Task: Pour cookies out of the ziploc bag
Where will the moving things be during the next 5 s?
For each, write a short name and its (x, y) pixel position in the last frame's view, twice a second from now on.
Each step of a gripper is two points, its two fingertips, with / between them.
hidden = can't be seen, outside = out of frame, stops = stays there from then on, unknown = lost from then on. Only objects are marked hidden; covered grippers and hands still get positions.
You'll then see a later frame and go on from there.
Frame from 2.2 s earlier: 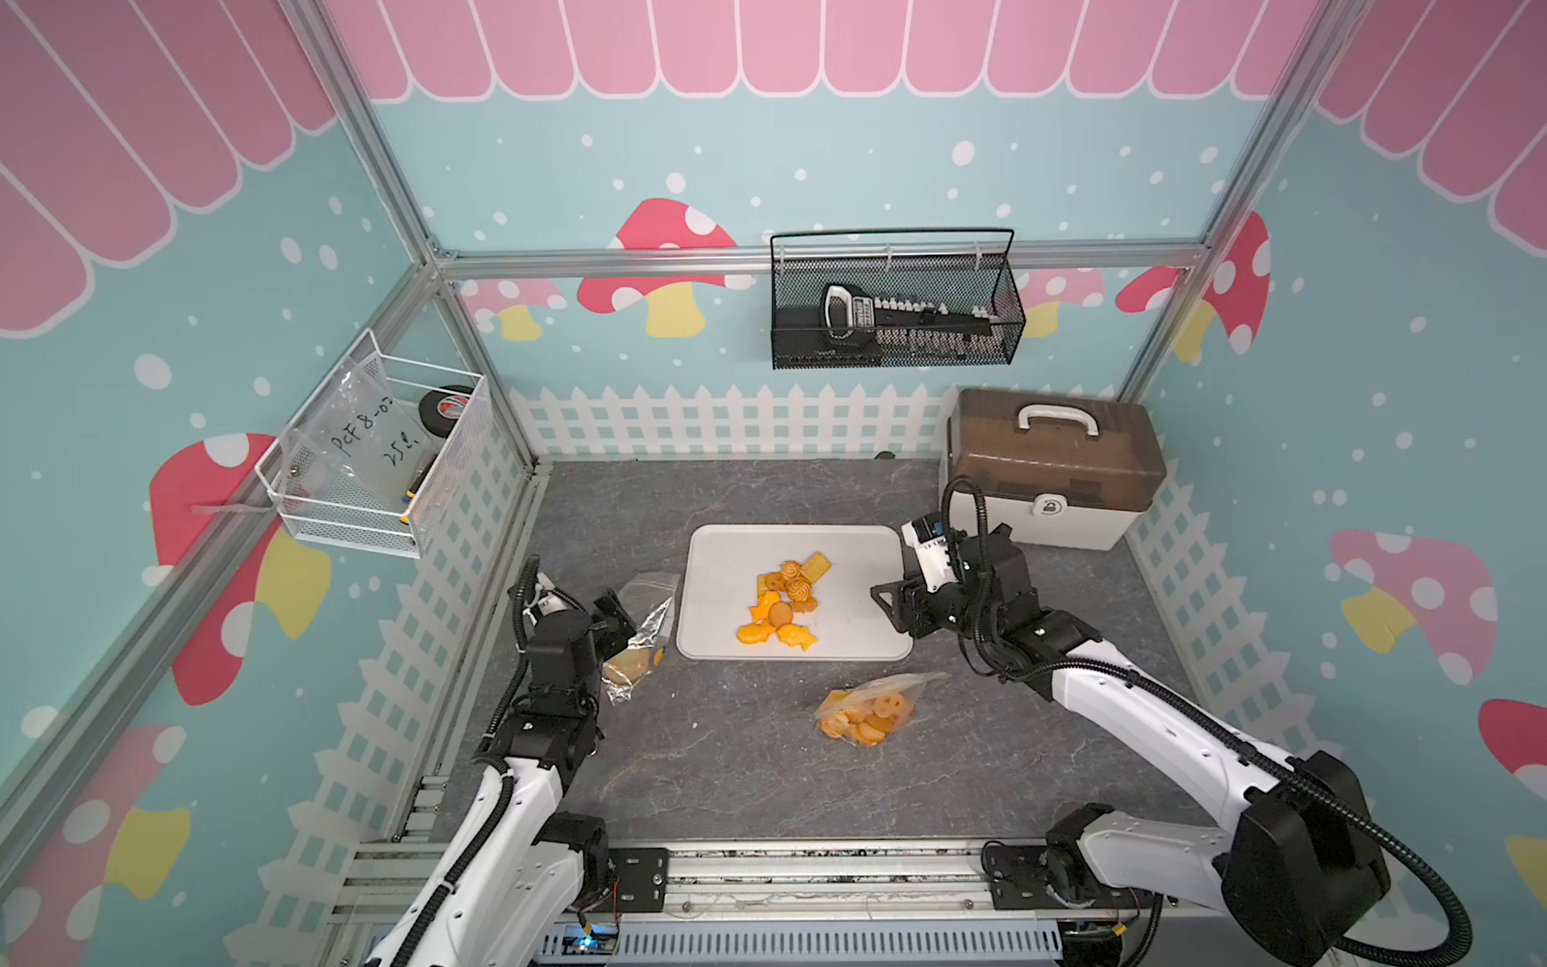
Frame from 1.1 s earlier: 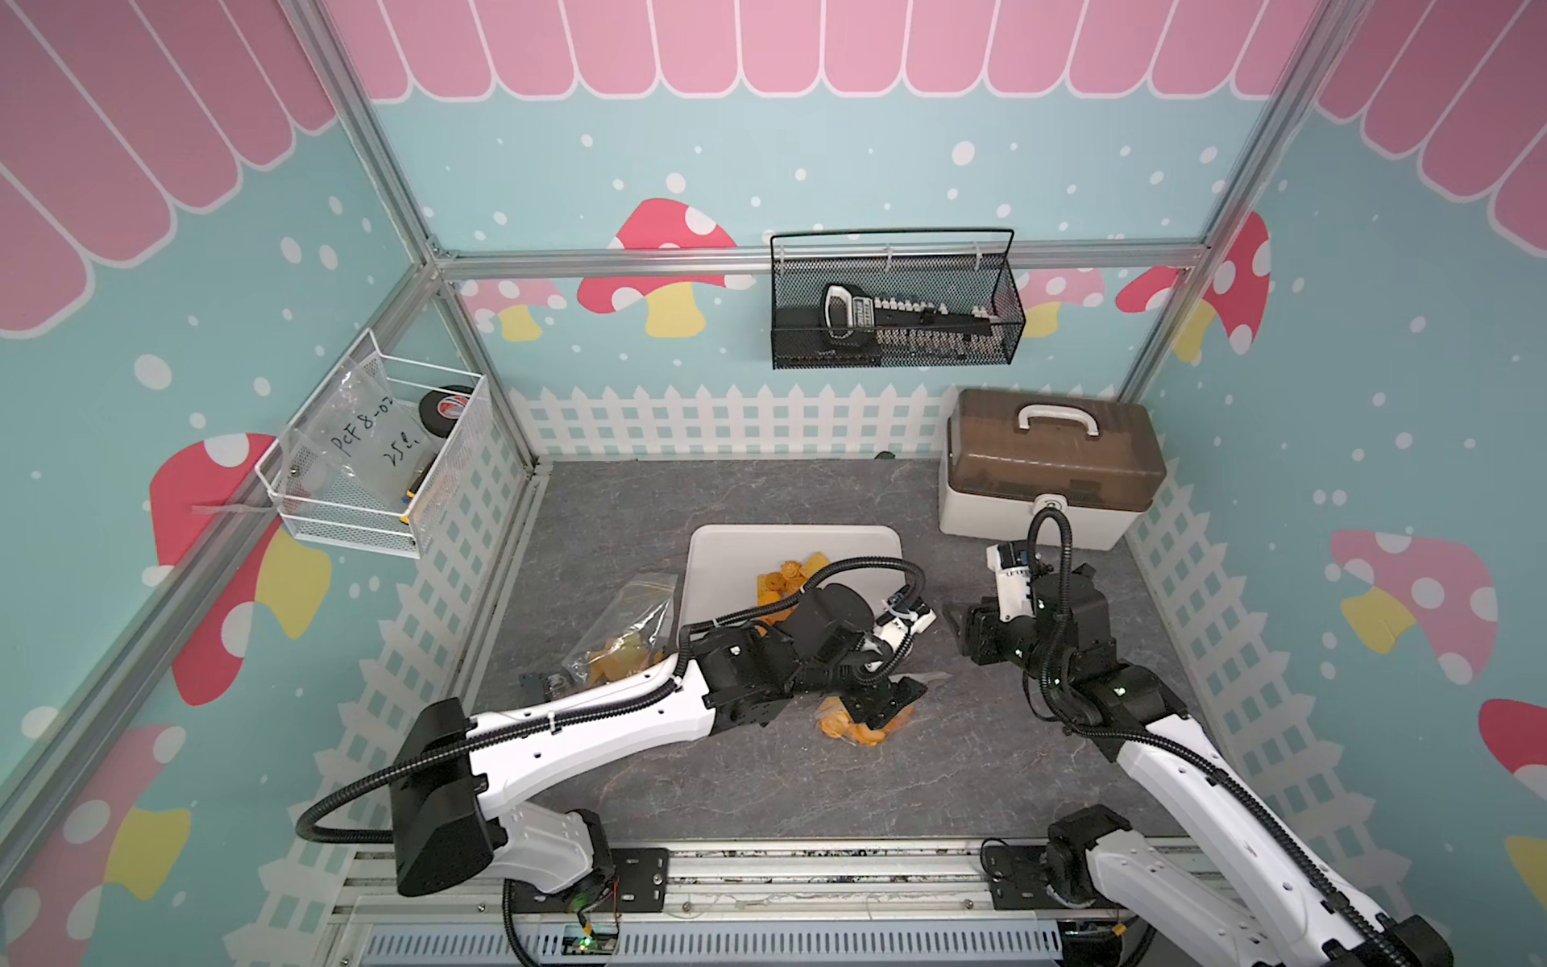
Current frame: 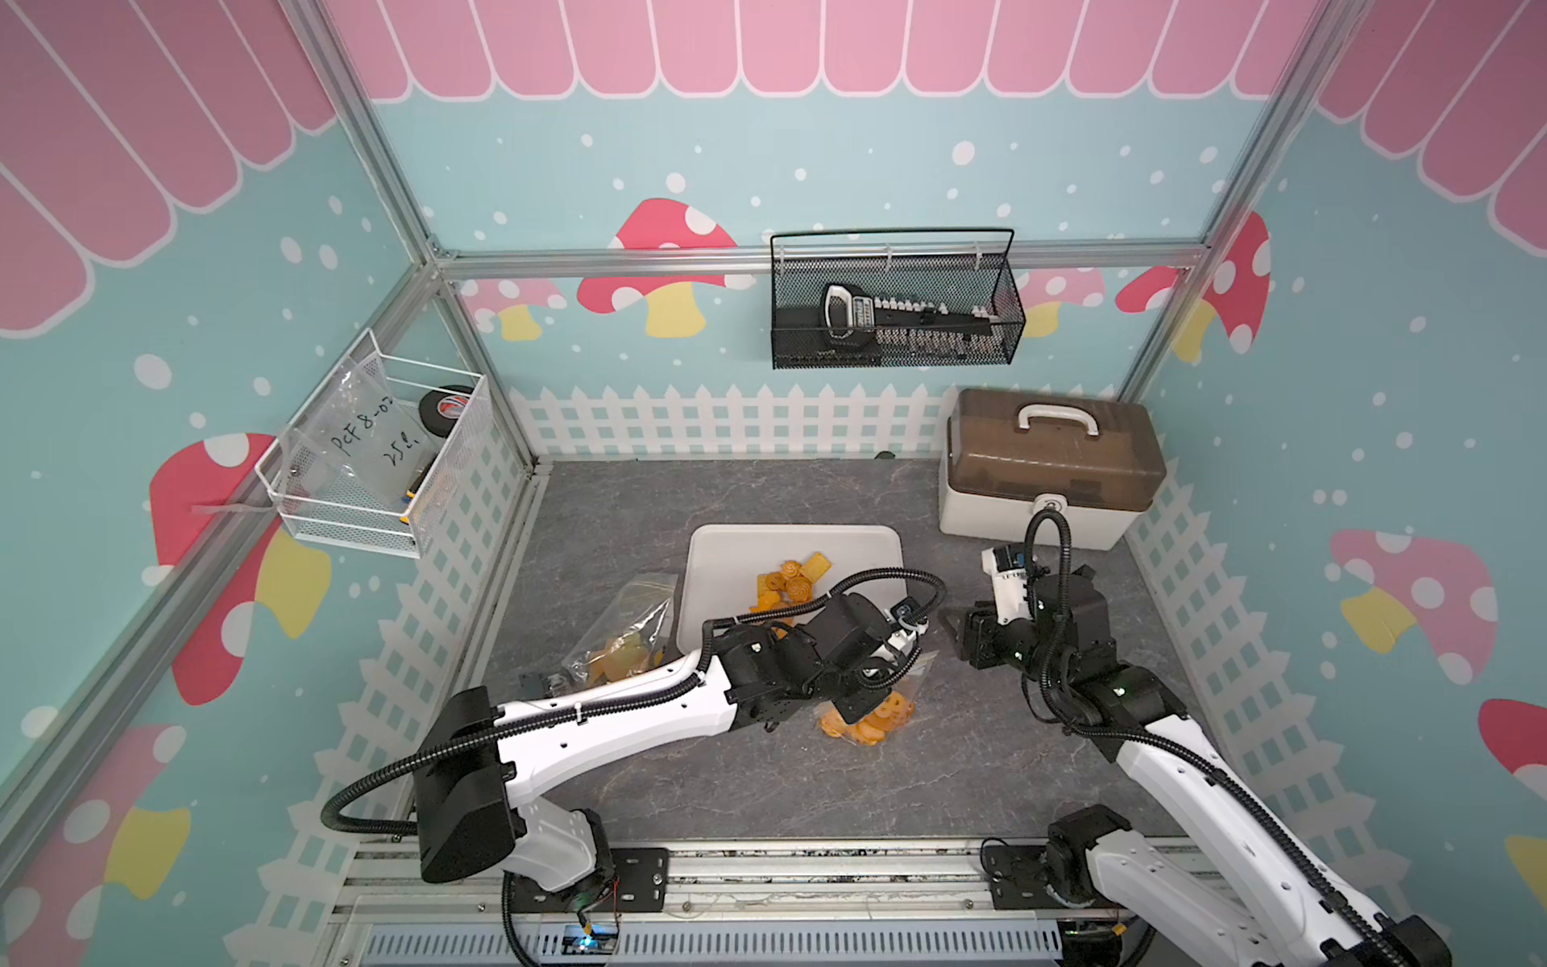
clear ziploc bag of orange cookies: (880, 696) (853, 693) (804, 691) (775, 697) (793, 689) stops
robot's left gripper: (878, 661)/(884, 670) (870, 655)/(870, 655) (803, 638)/(803, 638) (808, 641)/(808, 641) (793, 667)/(803, 670) (775, 649)/(800, 655) (784, 657)/(795, 660) stops
robot's right gripper: (940, 613)/(973, 608) (938, 614)/(971, 608) (929, 627)/(958, 619) (907, 637)/(931, 629) (855, 665)/(872, 655) (821, 653)/(836, 643) (808, 664)/(827, 651) stops

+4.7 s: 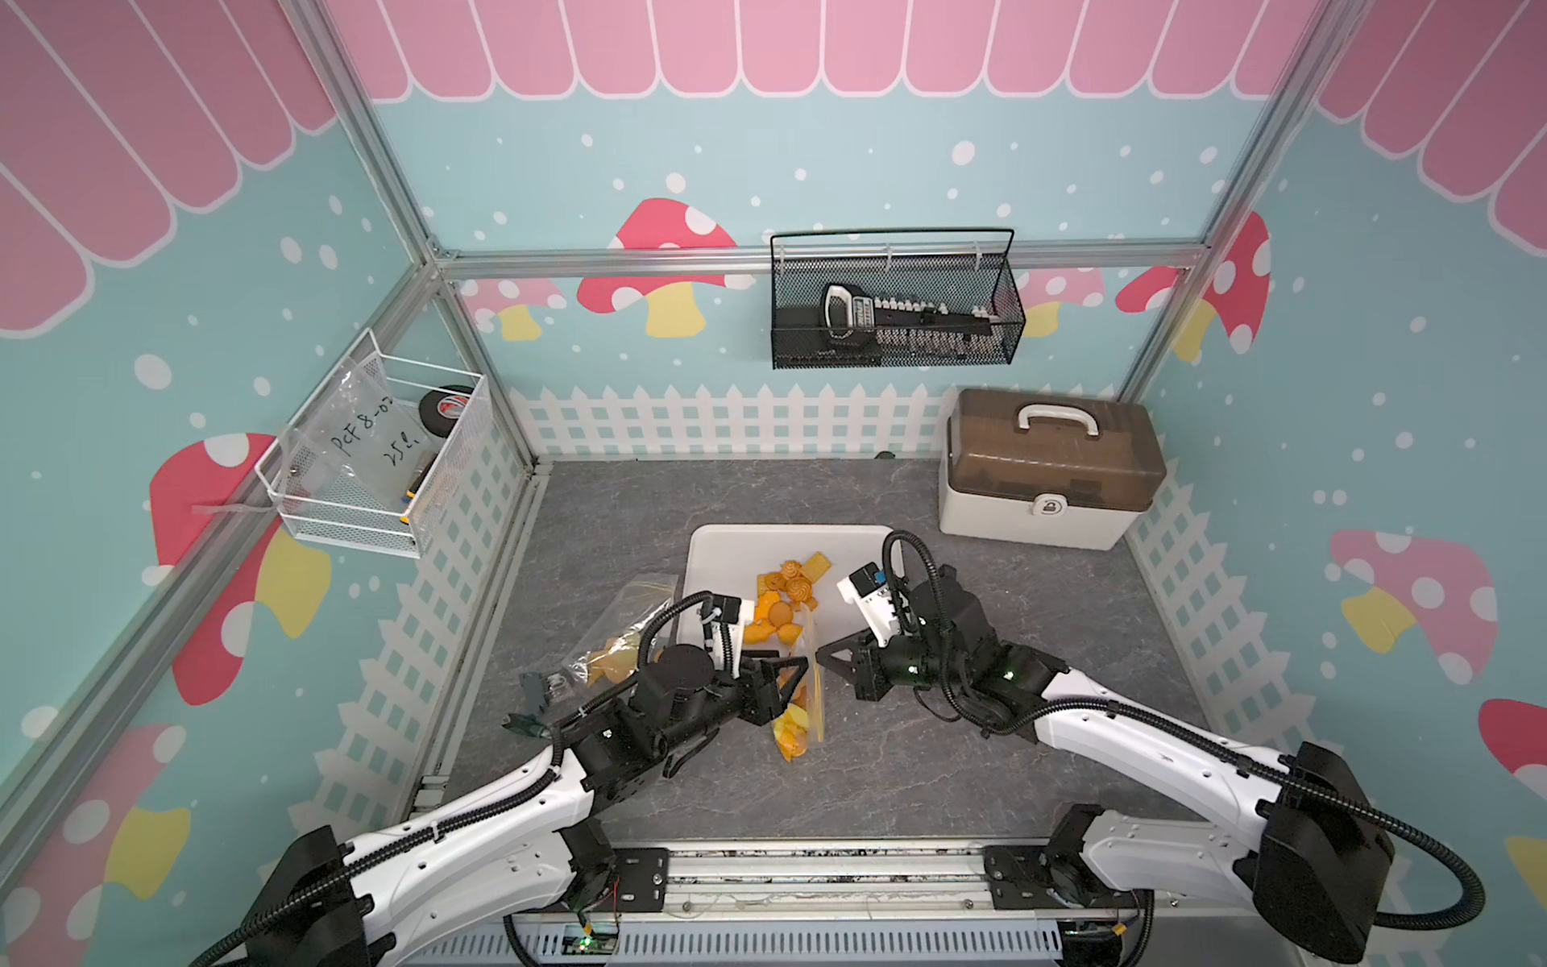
robot's left gripper: (779, 655)/(806, 663) (795, 662)/(812, 666) (796, 660)/(813, 665) (800, 663)/(815, 667) (804, 663)/(821, 667) (807, 664)/(822, 668) (802, 658)/(826, 664) (811, 663)/(826, 666) (813, 658)/(831, 662) (799, 661)/(823, 666) (783, 643)/(805, 650)

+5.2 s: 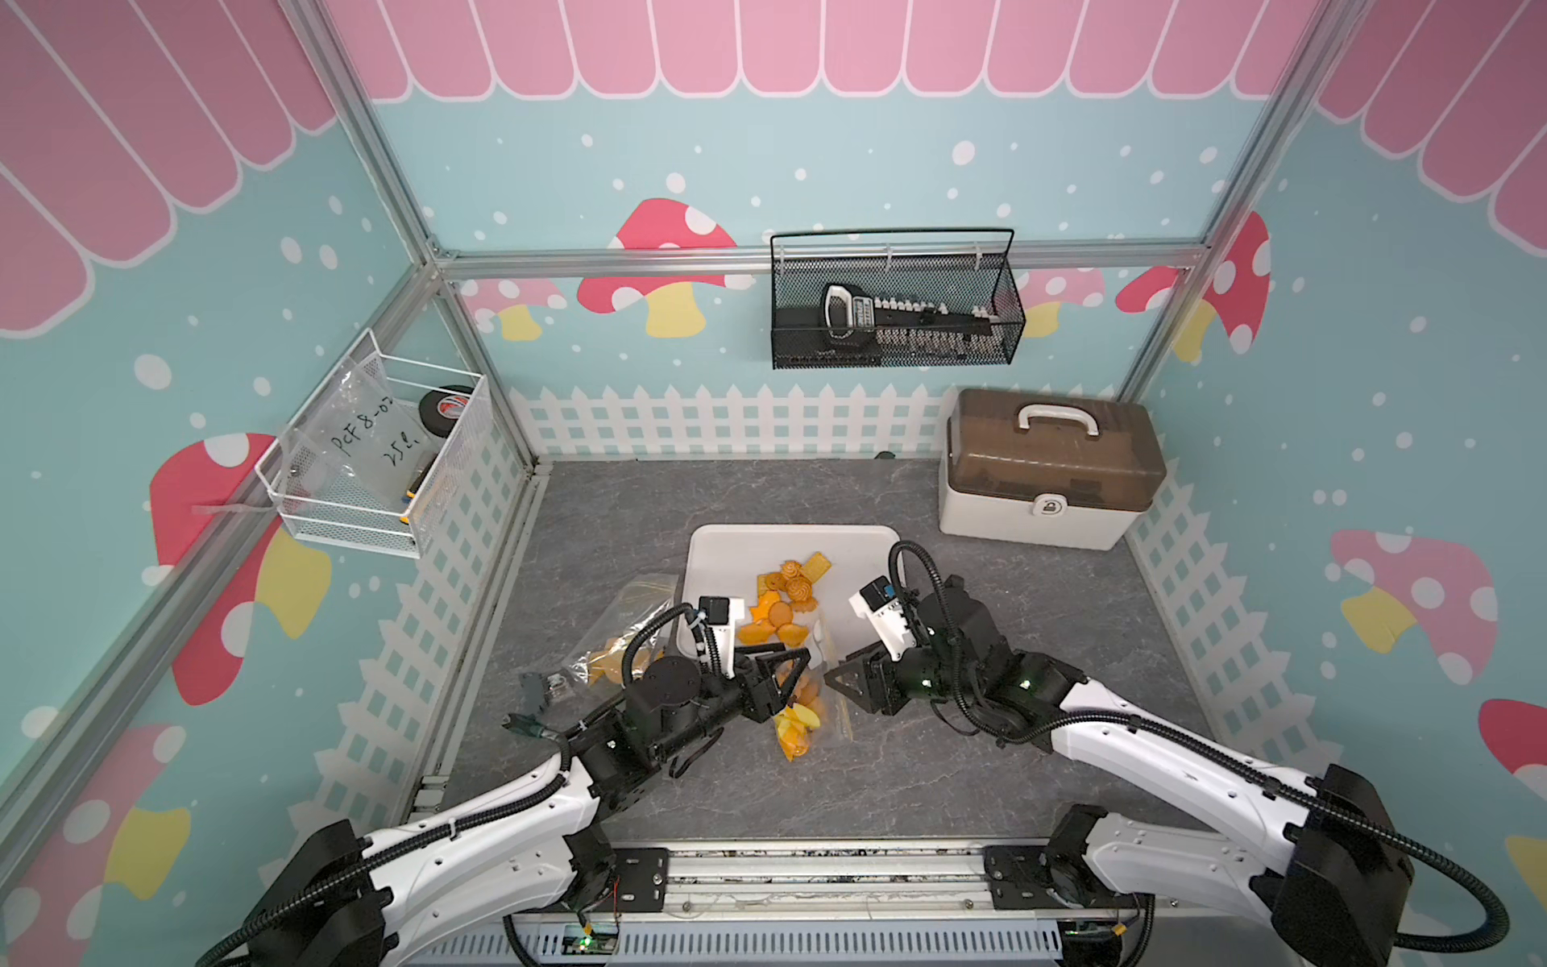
robot's left gripper: (785, 648)/(808, 654) (792, 655)/(814, 661) (797, 657)/(818, 662) (819, 663)/(837, 668) (821, 646)/(837, 652) (823, 644)/(839, 649) (810, 649)/(827, 653) (820, 659)/(836, 662) (834, 659)/(841, 660) stops
robot's right gripper: (826, 678)/(846, 664) (829, 676)/(843, 667) (834, 674)/(837, 672) (836, 680)/(846, 674) (830, 684)/(849, 672) (833, 670)/(838, 667) (839, 671)/(841, 671) (847, 673)/(849, 672) (850, 677)/(851, 676) (859, 678)/(869, 673) (866, 671)/(877, 665)

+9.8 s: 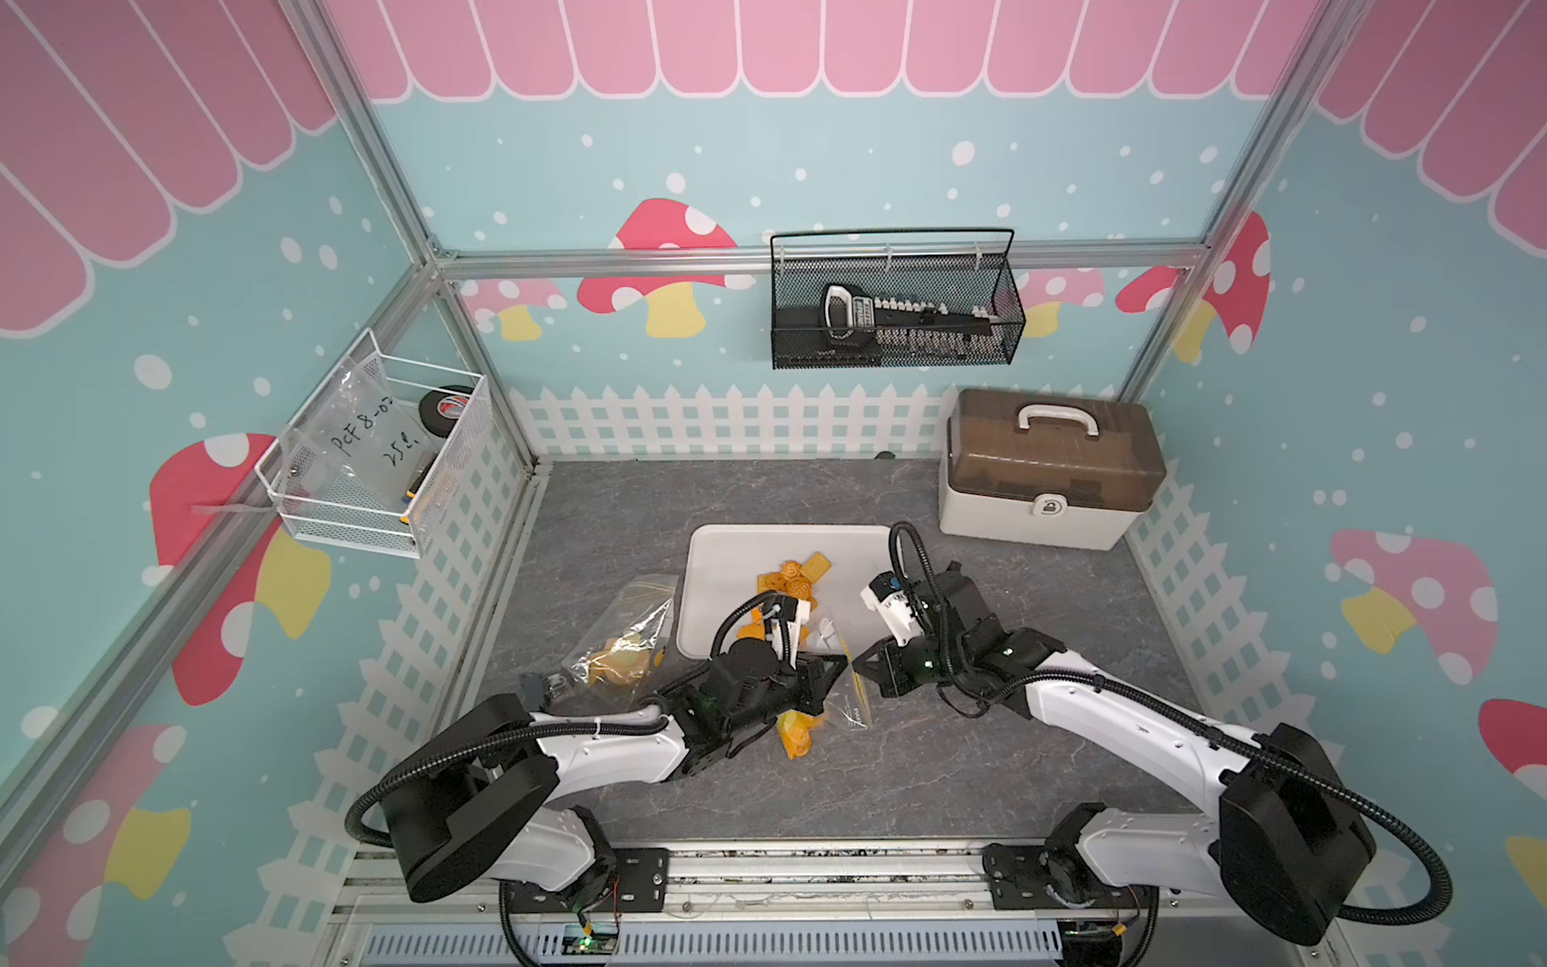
robot's left gripper: (846, 661)/(846, 661) (836, 659)/(853, 663) (836, 658)/(846, 660) (838, 652)/(841, 652) (831, 652)/(831, 652) (817, 647)/(817, 647) (821, 653)/(821, 653) (814, 651)/(814, 651) (788, 654)/(788, 654) (783, 651)/(783, 651) (764, 646)/(787, 653)
robot's right gripper: (854, 666)/(855, 665) (852, 669)/(854, 668) (851, 670)/(852, 669) (850, 670)/(852, 669) (865, 661)/(867, 660) (861, 651)/(872, 646) (826, 647)/(851, 632) (839, 648)/(842, 647) (851, 626)/(853, 624) (841, 621)/(844, 619) (846, 626)/(857, 619)

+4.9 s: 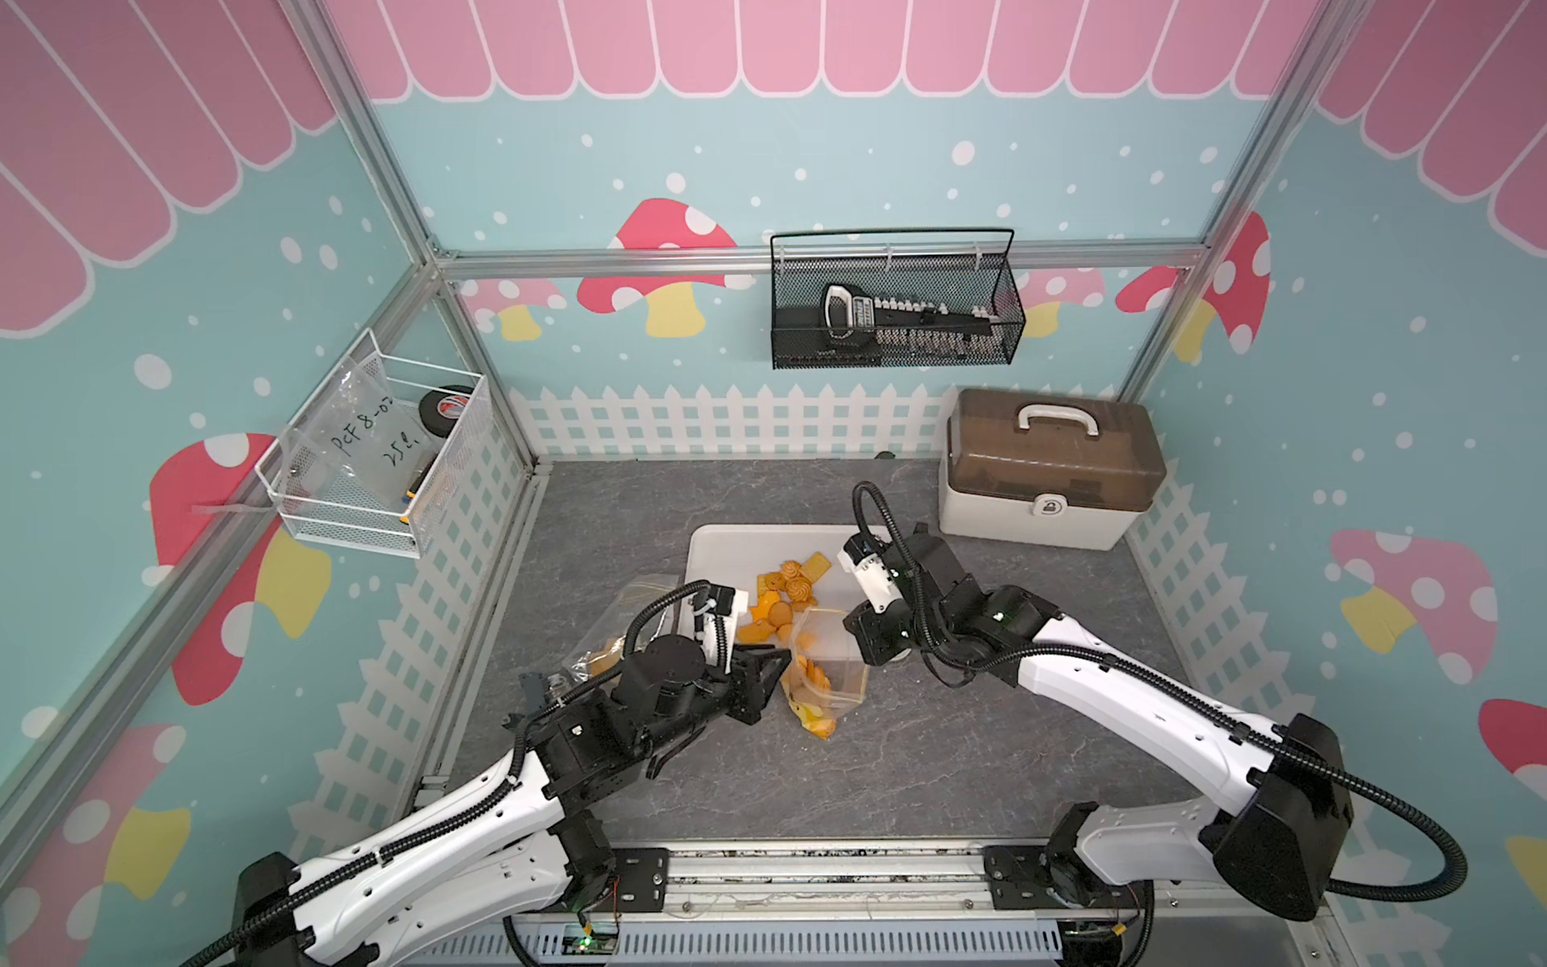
clear ziploc bag of orange cookies: (824, 672) (828, 672) (832, 672) (832, 672) (830, 672) (825, 669) (786, 639) (737, 601) (741, 596) (751, 596) (754, 595)
robot's left gripper: (775, 650)/(789, 655) (729, 637)/(760, 644) (708, 664)/(739, 668) (704, 655)/(736, 657) (705, 654)/(737, 657) (694, 648)/(724, 649) (661, 653)/(690, 650) (646, 652)/(674, 648) (650, 652)/(679, 646) (661, 610)/(690, 599) (674, 588)/(695, 578)
robot's right gripper: (846, 623)/(850, 621) (852, 623)/(876, 608) (854, 642)/(876, 626) (832, 636)/(854, 623) (822, 617)/(830, 613) (802, 626)/(804, 625) (763, 586)/(765, 584) (698, 540)/(700, 539) (731, 539)/(732, 538) (809, 541)/(823, 538) (869, 540)/(889, 536)

